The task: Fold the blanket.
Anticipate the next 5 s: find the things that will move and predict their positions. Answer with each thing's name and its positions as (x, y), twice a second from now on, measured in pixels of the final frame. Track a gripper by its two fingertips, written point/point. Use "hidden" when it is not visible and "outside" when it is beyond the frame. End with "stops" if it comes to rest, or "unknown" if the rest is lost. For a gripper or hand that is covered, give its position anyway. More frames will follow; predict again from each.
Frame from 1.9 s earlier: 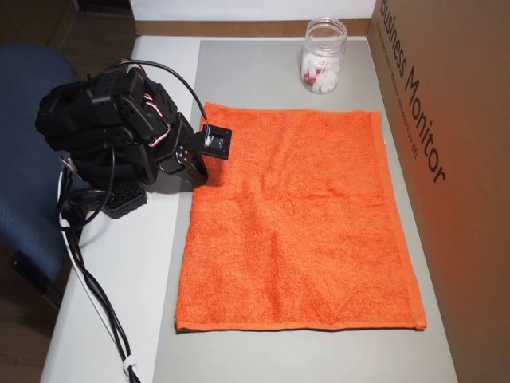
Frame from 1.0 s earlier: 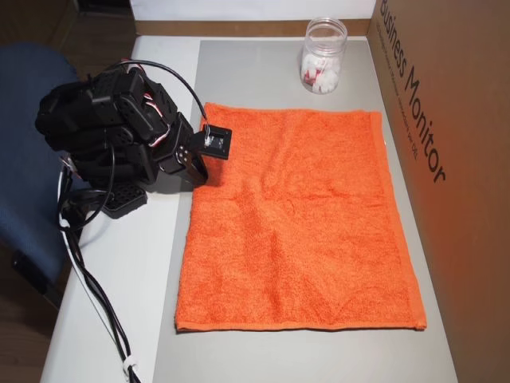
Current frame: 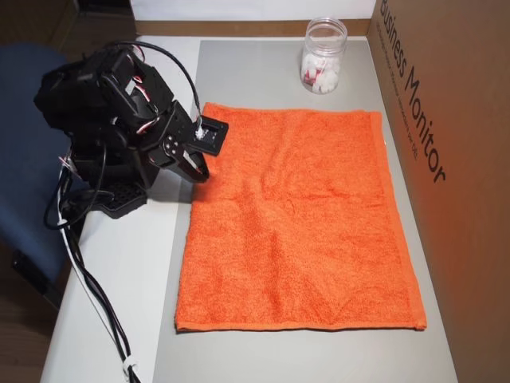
black robot gripper: (204, 181)/(208, 176) (192, 195)/(198, 191) (166, 225)/(180, 213) (136, 271)/(170, 250) (143, 309)/(178, 285) (153, 322)/(189, 302) (158, 328)/(194, 308) (163, 332)/(198, 313) (170, 332)/(198, 316) (180, 328)/(195, 319) (192, 316)/(200, 311)

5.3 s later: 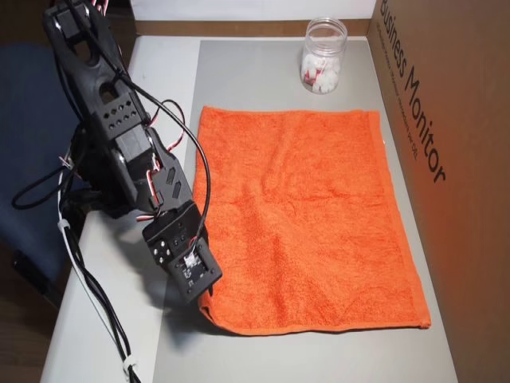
orange towel: (301, 223) (316, 219) (321, 209) (326, 199) (330, 189) (331, 182) (331, 174) (333, 174) (334, 177) (335, 179) (336, 181)
black robot gripper: (202, 301)/(212, 295) (229, 248)/(241, 243) (262, 195)/(270, 187) (295, 141)/(300, 131) (324, 96)/(326, 84) (341, 83)/(342, 74) (358, 70)/(358, 64) (363, 76)/(363, 70) (365, 86)/(365, 81) (367, 95)/(365, 89) (367, 99)/(364, 94)

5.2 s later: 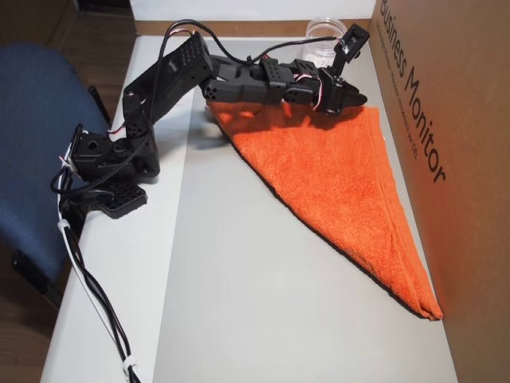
black robot gripper: (367, 101)/(363, 96) (360, 97)/(354, 85) (352, 86)/(344, 72) (333, 79)/(328, 64) (295, 87)/(295, 70) (246, 103)/(252, 83) (227, 113)/(233, 94) (216, 122)/(220, 103) (214, 100)/(229, 99) (202, 101)/(221, 98) (202, 107)/(221, 101)

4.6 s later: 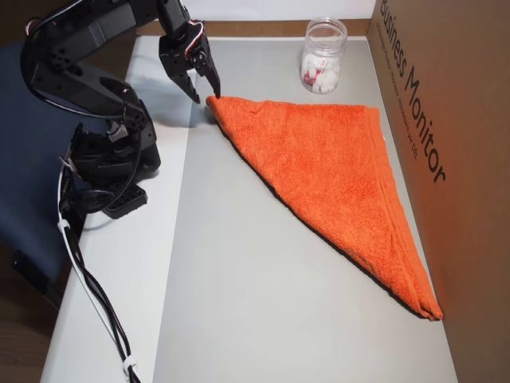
orange towel: (336, 182) (336, 182) (337, 184) (337, 184) (333, 183) (329, 181) (323, 179) (310, 170) (298, 162) (291, 157) (293, 156)
black robot gripper: (198, 103)/(218, 97) (202, 108)/(222, 102) (207, 119)/(226, 114) (209, 124)/(226, 118) (209, 118)/(222, 114) (208, 112)/(218, 110) (208, 101)/(214, 101) (206, 72)/(213, 72) (205, 44)/(211, 42) (213, 23)/(217, 20) (235, 19)/(235, 11)

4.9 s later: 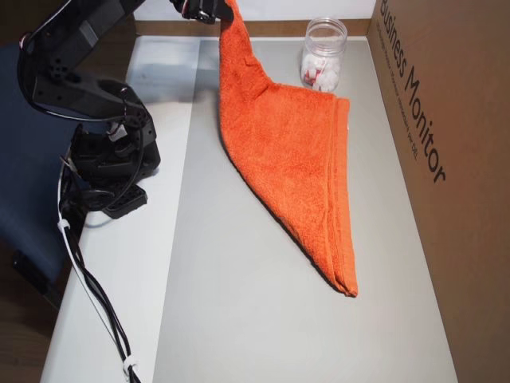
orange towel: (292, 156) (296, 156) (299, 157) (305, 167) (316, 192) (321, 203) (326, 209) (329, 213) stops
black robot gripper: (231, 18)/(231, 10) (252, 24)/(252, 16) (273, 30)/(273, 21) (297, 60)/(297, 49) (327, 126)/(327, 113) (348, 196)/(350, 183) (368, 244)/(372, 232) (378, 272)/(382, 261) (375, 294)/(382, 285) (367, 302)/(377, 292) (360, 312)/(382, 290)

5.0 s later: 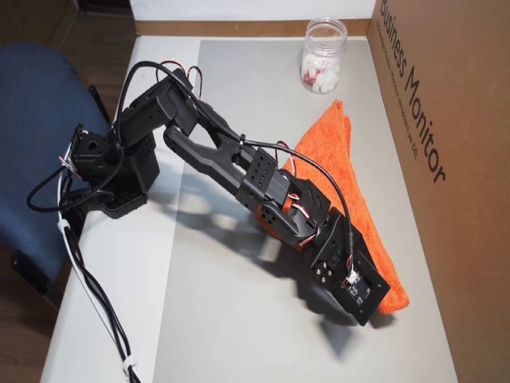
black robot gripper: (360, 312)/(382, 290) (375, 286)/(386, 271) (386, 279)/(390, 269) (391, 283)/(395, 275) (397, 259)/(400, 251) (402, 235)/(405, 228) (352, 203)/(354, 198) (353, 197)/(355, 191) (349, 178)/(351, 172) (322, 202)/(324, 196) (314, 214)/(316, 208)

